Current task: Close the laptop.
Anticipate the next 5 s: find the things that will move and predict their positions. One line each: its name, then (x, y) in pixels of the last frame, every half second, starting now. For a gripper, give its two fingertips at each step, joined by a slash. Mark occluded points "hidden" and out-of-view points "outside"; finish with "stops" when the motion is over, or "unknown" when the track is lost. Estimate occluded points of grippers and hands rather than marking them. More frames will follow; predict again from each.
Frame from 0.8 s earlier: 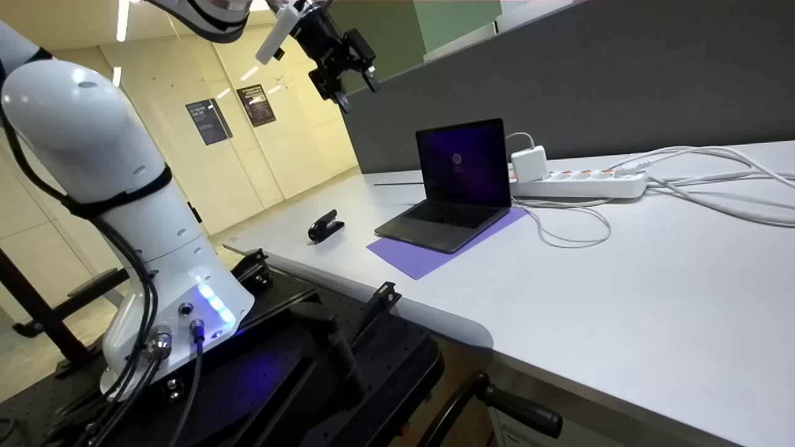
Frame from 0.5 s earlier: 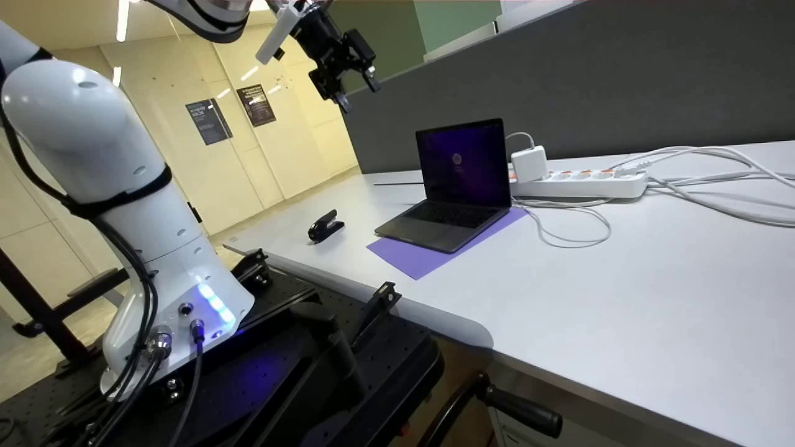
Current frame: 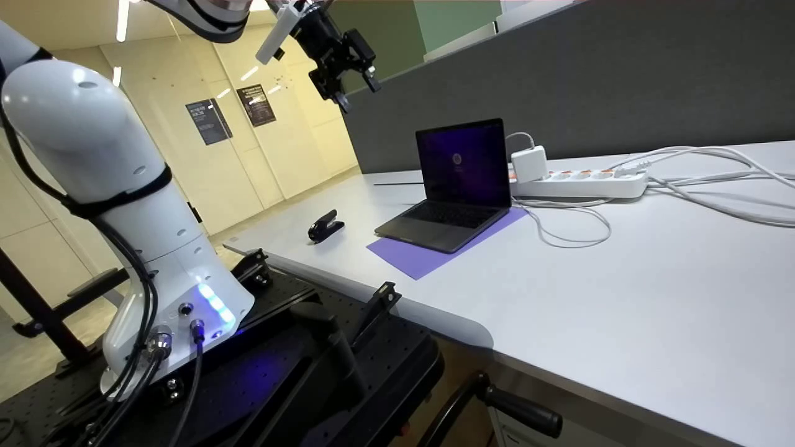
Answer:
gripper: (377, 90)/(351, 110) (377, 90)/(351, 110) (399, 61)/(373, 83) (406, 74)/(373, 85) (406, 79)/(372, 88) (429, 86)/(397, 93) (464, 88)/(432, 95) (474, 96)/(445, 101) (480, 103)/(453, 107) (476, 116)/(449, 119) (475, 120)/(448, 123)

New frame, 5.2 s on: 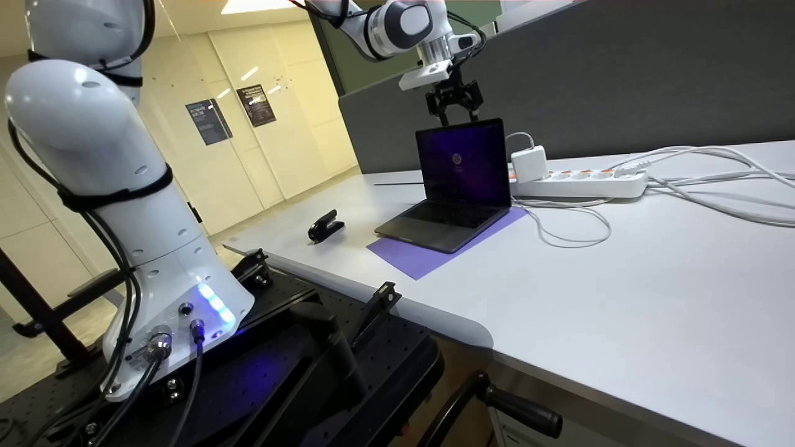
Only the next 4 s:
dark gray laptop: (452, 189) (452, 189) (450, 192) (447, 196) (445, 207) (444, 217) (443, 221) stops
gripper: (475, 123)/(448, 126) (468, 129)/(442, 133) (461, 133)/(434, 136) (450, 146)/(424, 148) (438, 169)/(412, 169) (429, 191)/(404, 189) (431, 208)/(405, 205) (430, 227)/(405, 222) (431, 233)/(405, 227)

